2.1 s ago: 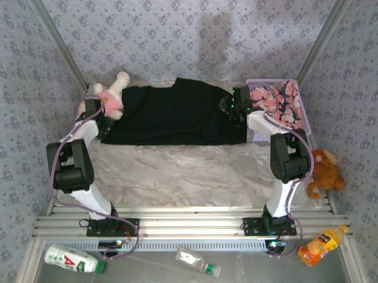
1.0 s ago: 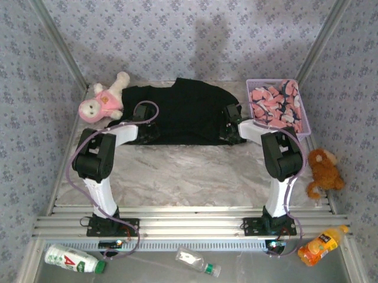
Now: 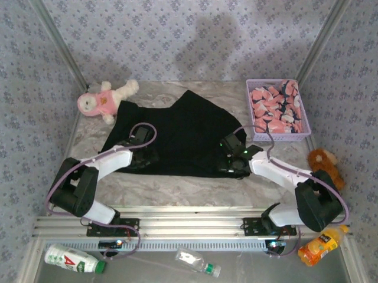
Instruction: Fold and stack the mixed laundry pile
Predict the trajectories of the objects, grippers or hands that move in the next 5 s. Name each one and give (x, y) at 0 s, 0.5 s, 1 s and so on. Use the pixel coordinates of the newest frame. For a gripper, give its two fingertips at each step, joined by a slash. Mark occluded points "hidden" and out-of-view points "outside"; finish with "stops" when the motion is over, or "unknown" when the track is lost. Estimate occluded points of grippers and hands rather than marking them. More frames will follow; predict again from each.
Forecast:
robot's left gripper: (147, 161)/(154, 158) (138, 148)/(151, 140) (136, 158)/(150, 150) (136, 158)/(150, 150) (136, 158)/(150, 150) (136, 158)/(150, 150) (136, 158)/(150, 150) (136, 158)/(150, 150) (136, 159)/(150, 150) (161, 157)/(164, 156) (173, 167)/(173, 167)
robot's right gripper: (222, 166)/(232, 167) (205, 170)/(214, 168) (209, 162)/(209, 162) (201, 161)/(209, 159) (210, 164)/(210, 164) (206, 166)/(214, 164) (212, 168)/(212, 168) (208, 149)/(208, 149) (194, 131)/(198, 130) (209, 146)/(213, 145) (207, 154)/(208, 154)

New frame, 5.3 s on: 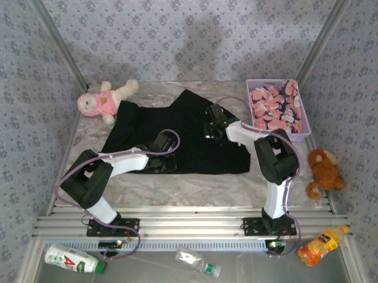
robot's left gripper: (173, 167)/(173, 167) (170, 165)/(172, 165) (182, 137)/(194, 137) (190, 135)/(197, 135) (199, 138)/(199, 138) (189, 137)/(189, 137) (198, 148)/(198, 148) (193, 166)/(193, 166) (186, 163)/(188, 163) (159, 169)/(162, 169) (154, 162)/(156, 162)
robot's right gripper: (209, 131)/(211, 131) (210, 137)/(211, 137) (222, 158)/(224, 158) (233, 162)/(235, 163) (233, 162)/(235, 162) (234, 162)/(236, 162) (230, 146)/(230, 146) (221, 134)/(221, 134) (220, 133)/(221, 133) (211, 156)/(219, 157) (213, 156)/(219, 156)

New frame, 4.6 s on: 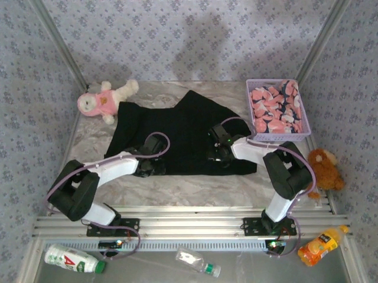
black garment: (180, 140) (180, 139) (181, 138) (180, 140) (180, 147) (184, 154) (185, 154) stops
robot's left gripper: (158, 170)/(162, 170) (152, 158)/(154, 158) (144, 142)/(146, 142) (144, 158)/(147, 157) (144, 177)/(148, 176) (133, 148)/(139, 145) (127, 151)/(134, 147) (124, 141)/(137, 134) (110, 146)/(121, 136) (110, 131)/(118, 124) (117, 128)/(117, 128)
robot's right gripper: (211, 156)/(218, 156) (213, 156)/(219, 157) (214, 156)/(220, 157) (211, 157)/(219, 158) (212, 167)/(221, 167) (216, 156)/(227, 157) (218, 150)/(228, 152) (202, 154)/(212, 153) (182, 154)/(192, 151) (188, 139)/(199, 136) (202, 113)/(213, 114)

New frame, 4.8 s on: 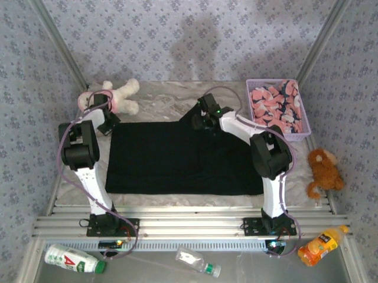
black garment: (187, 155) (187, 155) (187, 155) (187, 155) (187, 155) (187, 155) (187, 155) (186, 156) (185, 157) (187, 161) (189, 165)
robot's left gripper: (113, 128)/(113, 128) (120, 127)/(120, 127) (120, 127)/(120, 127) (120, 124)/(120, 124) (121, 127)/(121, 127) (123, 132)/(124, 132) (123, 131)/(124, 131) (114, 117)/(115, 117) (108, 129)/(109, 129) (102, 144)/(103, 143) (109, 149)/(115, 141)
robot's right gripper: (197, 123)/(208, 122) (201, 107)/(212, 108) (207, 108)/(207, 108) (214, 110)/(214, 110) (203, 101)/(216, 102) (206, 107)/(212, 108) (209, 108)/(209, 108) (212, 95)/(212, 95) (232, 115)/(232, 115) (251, 143)/(253, 143) (246, 145)/(254, 149)

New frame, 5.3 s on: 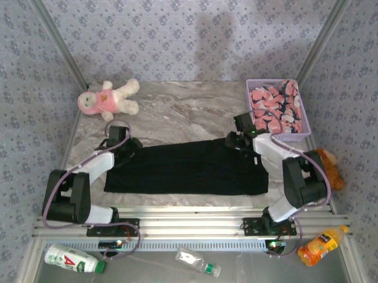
robot's left gripper: (133, 151)/(139, 145) (135, 151)/(141, 145) (131, 152)/(137, 146) (130, 152)/(136, 146) (129, 152)/(135, 146) (127, 153)/(135, 146) (141, 150)/(147, 146) (141, 152)/(147, 149) (141, 152)/(148, 147) (142, 152)/(152, 146) (142, 152)/(152, 145)
robot's right gripper: (230, 142)/(238, 144) (216, 150)/(224, 150) (223, 152)/(233, 152) (207, 150)/(218, 149) (216, 154)/(218, 154) (214, 170)/(223, 169) (214, 146)/(220, 147) (216, 178)/(221, 178) (224, 151)/(234, 153) (206, 179)/(216, 176) (216, 181)/(216, 181)

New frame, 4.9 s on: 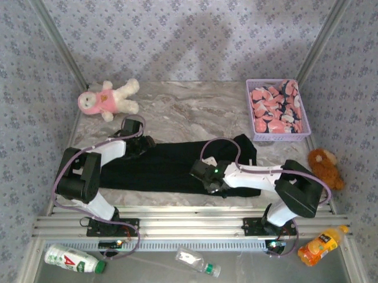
robot's left gripper: (142, 152)/(152, 145) (142, 152)/(152, 145) (142, 152)/(152, 145) (142, 152)/(152, 145) (142, 152)/(152, 145) (142, 152)/(152, 145) (142, 152)/(151, 146) (136, 155)/(144, 150) (155, 142)/(156, 142) (155, 145)/(156, 145) (155, 145)/(155, 145)
robot's right gripper: (214, 183)/(218, 181) (207, 179)/(207, 179) (211, 181)/(217, 178) (208, 183)/(214, 180) (213, 183)/(214, 183) (201, 183)/(201, 183) (201, 169)/(207, 168) (220, 162)/(227, 162) (239, 142)/(246, 144) (237, 144)/(238, 144) (246, 146)/(248, 147)

